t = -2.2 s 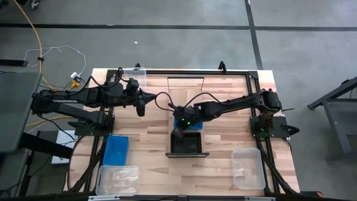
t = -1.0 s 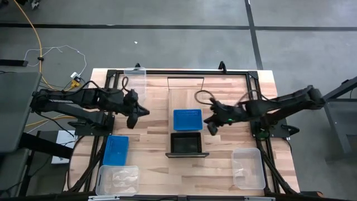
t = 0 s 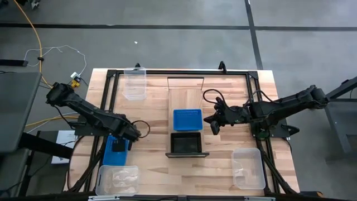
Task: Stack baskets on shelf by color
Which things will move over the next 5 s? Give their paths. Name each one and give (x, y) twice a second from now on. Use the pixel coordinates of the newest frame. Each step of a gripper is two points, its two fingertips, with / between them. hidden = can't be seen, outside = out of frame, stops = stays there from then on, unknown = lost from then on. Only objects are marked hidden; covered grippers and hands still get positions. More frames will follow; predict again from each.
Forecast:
blue plastic basket: (116, 151) (116, 151) (121, 145) (145, 118) (170, 109) (182, 113) (190, 119) (189, 120) (190, 120) stops
robot's left gripper: (121, 132)/(120, 141) (120, 135)/(120, 143) (120, 137)/(120, 138) (135, 103)/(135, 103) (164, 110)/(164, 110) (181, 112)/(181, 112) (177, 119)/(177, 119) (176, 117)/(176, 117) (174, 116)/(174, 116) (175, 116)/(177, 116) (176, 118)/(179, 119)
robot's right gripper: (204, 120)/(204, 120) (204, 120)/(204, 120) (204, 120)/(204, 120) (204, 119)/(204, 119) (206, 111)/(206, 111) (214, 104)/(214, 104) (217, 106)/(217, 106) stops

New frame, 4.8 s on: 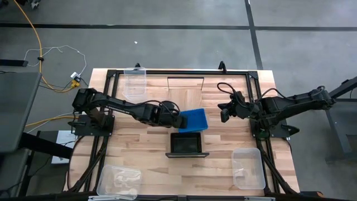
blue perforated basket: (191, 121) (191, 121) (191, 121) (189, 121) (183, 122) stops
blue plastic basket: (192, 120) (192, 120) (191, 120) (190, 121) (183, 121) stops
clear plastic basket: (134, 84) (134, 84) (134, 84) (134, 84) (134, 84) (134, 84) (134, 84) (135, 84) (135, 84) (135, 84) (144, 86)
robot's left gripper: (177, 120)/(179, 120) (175, 108)/(178, 110) (164, 102)/(164, 102) (157, 107)/(157, 107) (153, 109)/(153, 109) (143, 95)/(143, 95) (144, 89)/(145, 90) (137, 94)/(139, 100) (138, 93)/(139, 101) (138, 96)/(139, 104) (137, 102)/(137, 102)
robot's right gripper: (218, 105)/(218, 105) (216, 112)/(216, 112) (211, 125)/(211, 125) (205, 124)/(205, 124) (200, 125)/(200, 125) (203, 121)/(203, 121) stops

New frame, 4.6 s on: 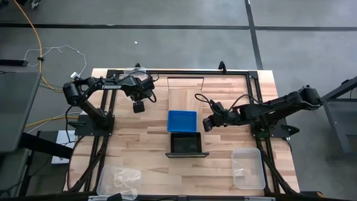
clear plastic basket: (135, 84) (147, 86) (158, 89) (170, 91) (175, 92) (180, 92) (185, 94) (187, 98) (188, 99) stops
robot's left gripper: (138, 96)/(139, 104) (137, 101)/(137, 101) (139, 91)/(139, 91) (156, 105)/(156, 105) (160, 97)/(160, 97) (167, 100)/(167, 100) (167, 103)/(167, 103) (169, 107)/(168, 107) (173, 104)/(170, 105) (178, 101)/(172, 105) (176, 91)/(174, 95)
robot's right gripper: (203, 120)/(203, 120) (203, 120)/(203, 120) (203, 119)/(203, 119) (203, 117)/(203, 117) (209, 111)/(209, 111) stops

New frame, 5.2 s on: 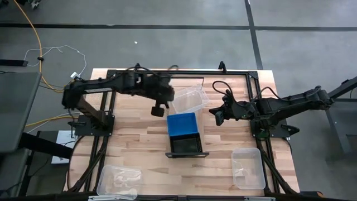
clear plastic basket: (248, 168) (248, 168) (248, 168) (248, 168) (248, 168) (248, 168) (236, 169) (237, 169) (198, 118) (193, 101) (191, 96)
robot's left gripper: (173, 98)/(173, 99) (164, 123)/(164, 123) (153, 114)/(153, 114) (150, 111)/(150, 111) stops
robot's right gripper: (209, 110)/(209, 110) (208, 116)/(208, 116) (206, 117)/(206, 117) (231, 140)/(231, 136) (241, 154)/(242, 146) (243, 153)/(244, 146) (241, 154)/(241, 153) (233, 154)/(233, 154) (211, 107)/(211, 107) (207, 86)/(207, 86) (205, 90)/(205, 90)

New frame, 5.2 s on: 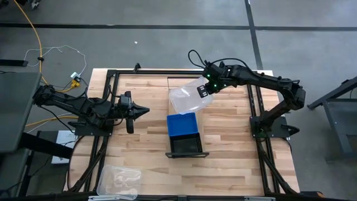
robot's left gripper: (150, 110)/(150, 110) (149, 109)/(149, 109) (149, 109)/(149, 109) (149, 110)/(149, 110) (149, 108)/(149, 108) (149, 107)/(149, 107) (149, 110)/(149, 110) (149, 111)/(149, 111) (150, 117)/(150, 117) (141, 158)/(141, 158) (126, 166)/(125, 170)
robot's right gripper: (206, 91)/(206, 91) (206, 91)/(206, 91) (204, 92)/(208, 91) (211, 93)/(215, 91) (217, 100)/(217, 100) (211, 97)/(211, 97) (208, 103)/(208, 103) (205, 105)/(205, 105) (207, 107)/(207, 107) (207, 111)/(207, 111) (208, 111)/(208, 111)

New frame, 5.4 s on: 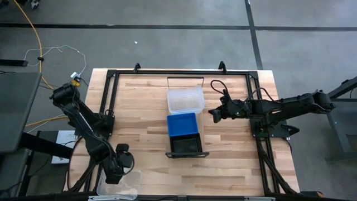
clear plastic basket: (119, 182) (119, 182) (120, 180) (130, 156) (157, 117) (183, 98) (187, 94) (182, 94) (181, 95) (182, 97) (183, 98)
robot's left gripper: (127, 165)/(124, 173) (126, 166)/(123, 174) (125, 169)/(125, 169) (131, 153)/(131, 153) (157, 101)/(157, 101) (182, 88)/(182, 88) (184, 83)/(184, 83) (177, 83)/(177, 83) (177, 83)/(177, 83) (179, 82)/(179, 86) (183, 78)/(184, 84)
robot's right gripper: (208, 111)/(208, 111) (208, 111)/(208, 111) (209, 111)/(209, 111) (209, 111)/(209, 111) (209, 106)/(209, 106) (218, 95)/(218, 95) (217, 97)/(217, 97) (213, 100)/(213, 100) stops

